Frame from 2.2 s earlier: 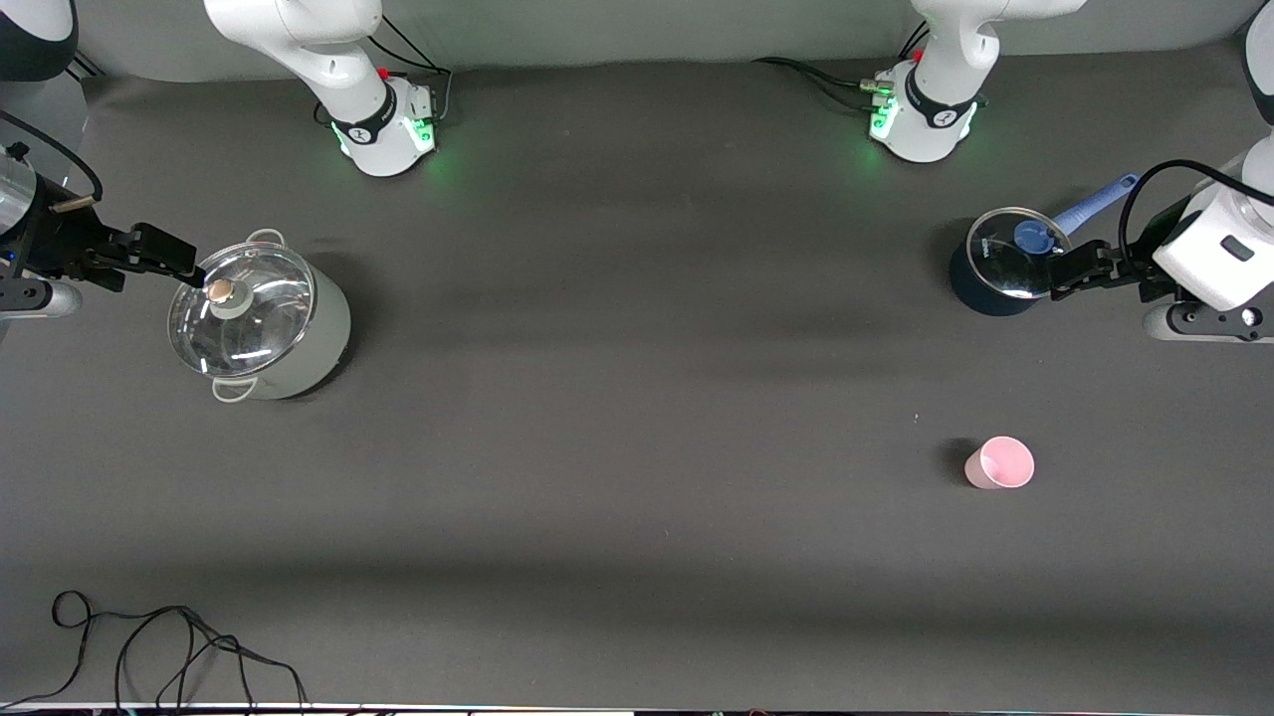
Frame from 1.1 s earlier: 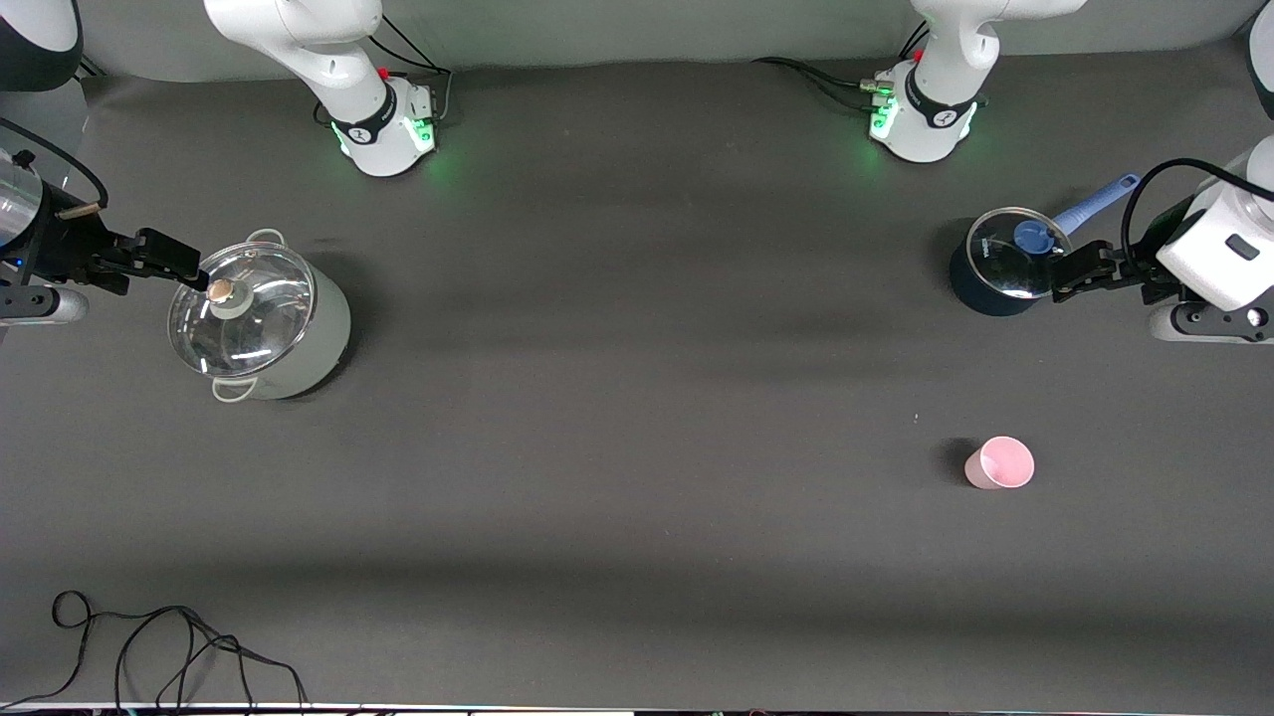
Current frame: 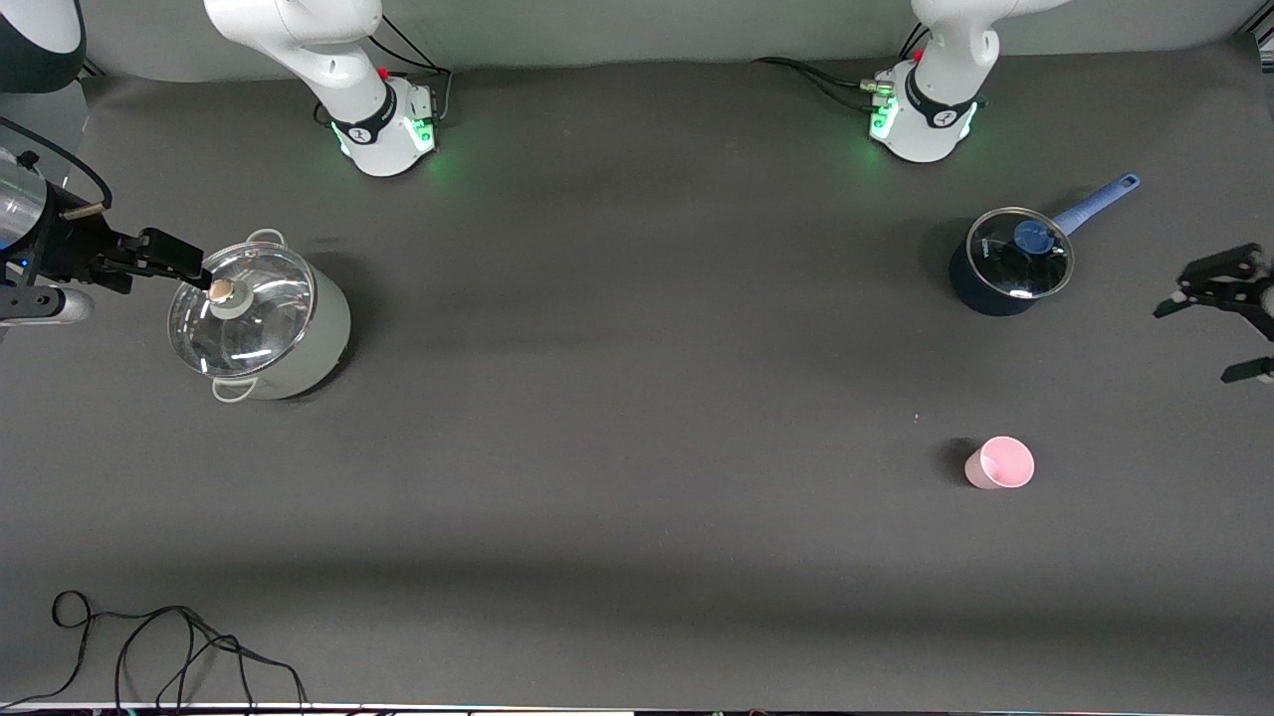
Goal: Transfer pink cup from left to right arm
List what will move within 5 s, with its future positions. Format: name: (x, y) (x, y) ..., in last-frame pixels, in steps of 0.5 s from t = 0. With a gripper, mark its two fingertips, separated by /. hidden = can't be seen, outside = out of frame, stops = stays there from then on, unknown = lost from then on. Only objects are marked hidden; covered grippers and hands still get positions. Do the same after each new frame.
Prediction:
pink cup: (999, 463) (999, 463) (999, 463) (999, 463) (999, 463) (999, 463) (999, 463) (999, 463) (972, 454) (895, 426) (819, 397)
robot's left gripper: (1158, 314)/(1221, 373) (1171, 349)/(1202, 415) (1131, 376)/(1150, 437) (1093, 404)/(1118, 459) (1047, 422)/(1076, 472) (1014, 434)/(1044, 484) (986, 439)/(1015, 488) (967, 448)/(998, 495) (967, 458)/(989, 491) (943, 466)/(967, 500) (831, 429)/(860, 464)

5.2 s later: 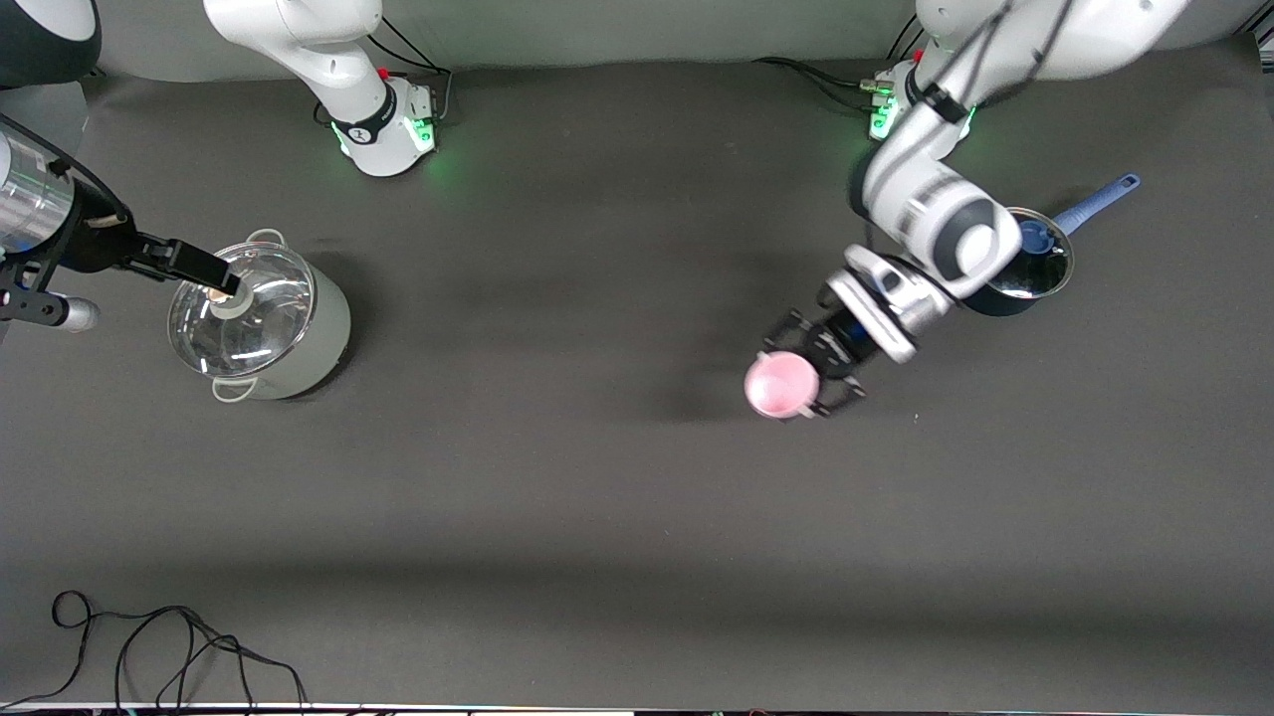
pink cup: (782, 384) (733, 356) (683, 329) (643, 306) (643, 306) (645, 308) (644, 308) (643, 307) (640, 307) (593, 313) (451, 318)
robot's left gripper: (750, 383)/(778, 420) (663, 329)/(690, 368) (622, 301)/(650, 341) (624, 304)/(652, 344) (624, 304)/(652, 345) (625, 306)/(653, 346) (626, 307)/(654, 347) (623, 304)/(650, 344) (627, 297)/(668, 355) (658, 329)/(700, 382) (731, 370)/(779, 414)
robot's right gripper: (171, 273)/(235, 287) (276, 237)/(303, 291) (417, 211)/(434, 281) (538, 221)/(560, 290) (586, 254)/(610, 319) (602, 255)/(641, 310) (616, 264)/(645, 298) (631, 284)/(635, 288) (631, 284)/(633, 287) (593, 297)/(596, 299) (415, 303)/(418, 304)

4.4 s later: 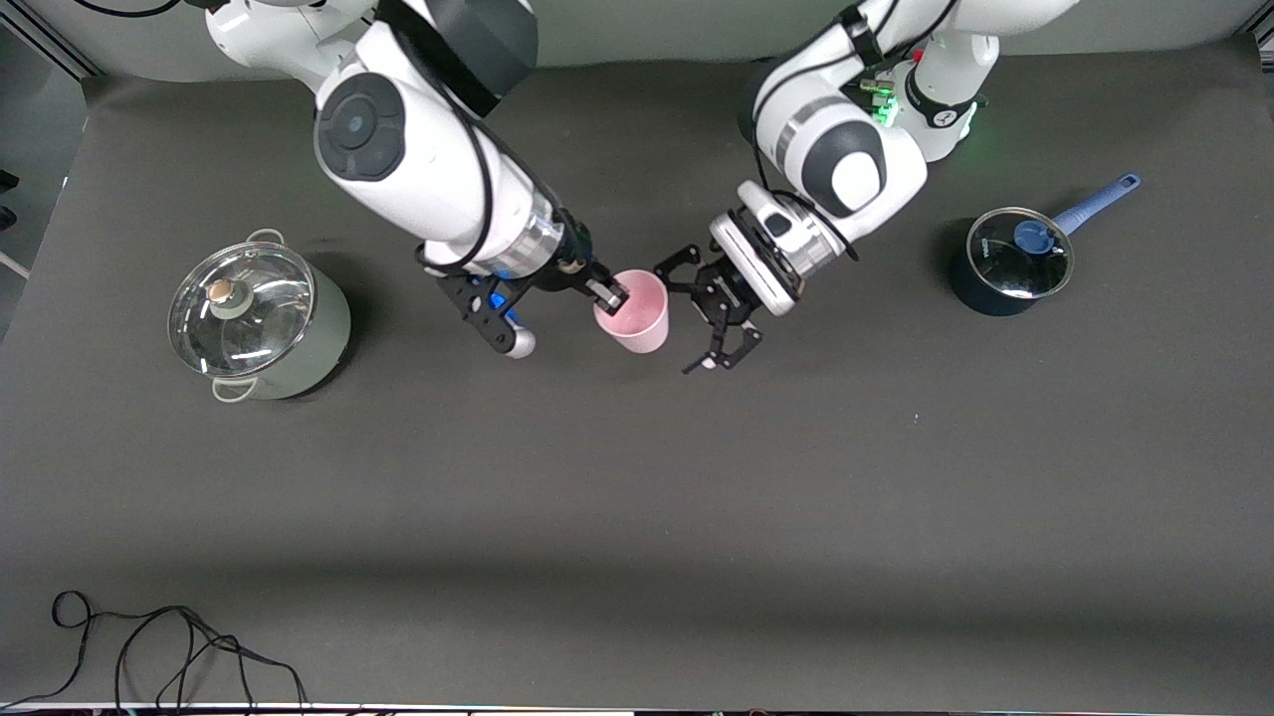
pink cup: (633, 312) (496, 316) (343, 323) (218, 337) (270, 368) (323, 394) (345, 409) (352, 416) stops
robot's left gripper: (640, 314)/(682, 370) (711, 358)/(757, 404) (782, 397)/(835, 436) (811, 409)/(867, 440) (820, 411)/(876, 440) (871, 439)/(927, 455) (916, 481)/(958, 481) (944, 510)/(959, 498) (936, 521)/(929, 502) (926, 517)/(914, 498) (921, 443)/(941, 432)
robot's right gripper: (617, 293)/(619, 295) (480, 302)/(483, 304) (311, 309)/(314, 310) (187, 335)/(191, 335) (239, 370)/(242, 370) (309, 394)/(311, 395) (331, 411)/(333, 411) (320, 413)/(343, 415) (251, 391)/(305, 391) (146, 302)/(212, 299) (135, 278)/(207, 276)

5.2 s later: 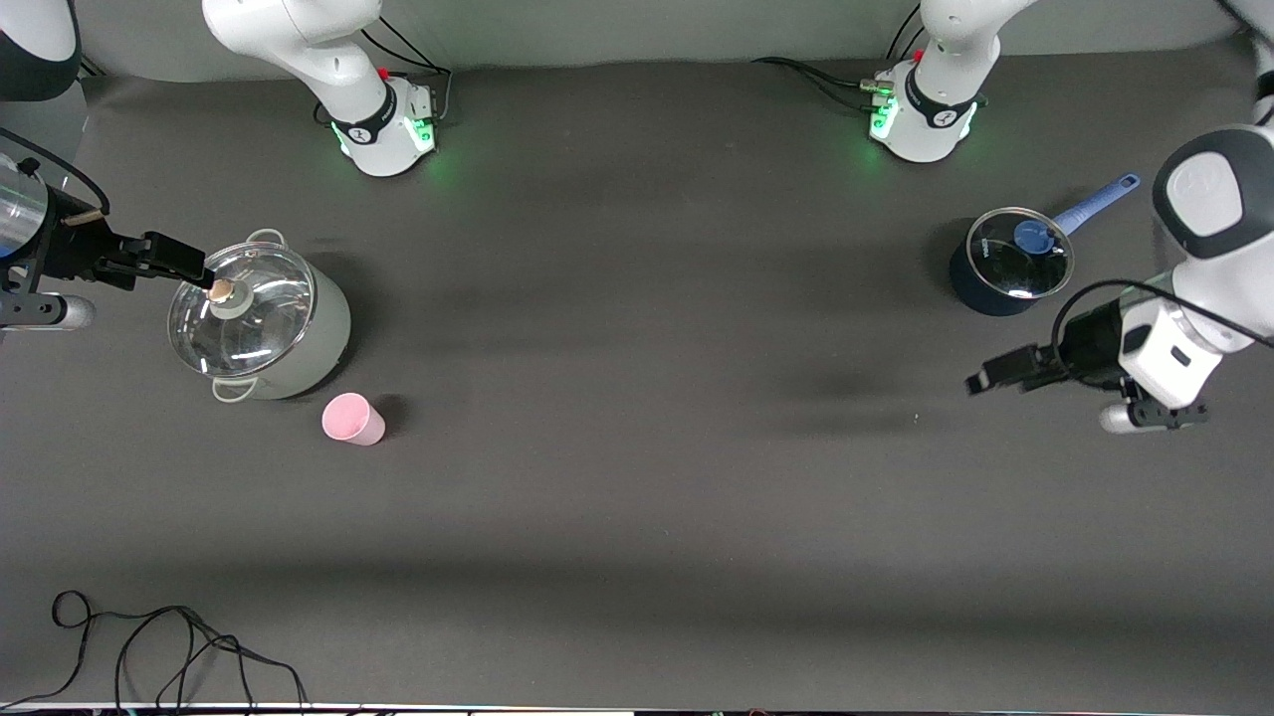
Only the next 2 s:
robot's left gripper: (968, 389)/(1016, 386) (1059, 315)/(1132, 312) (1072, 288)/(1152, 284) stops

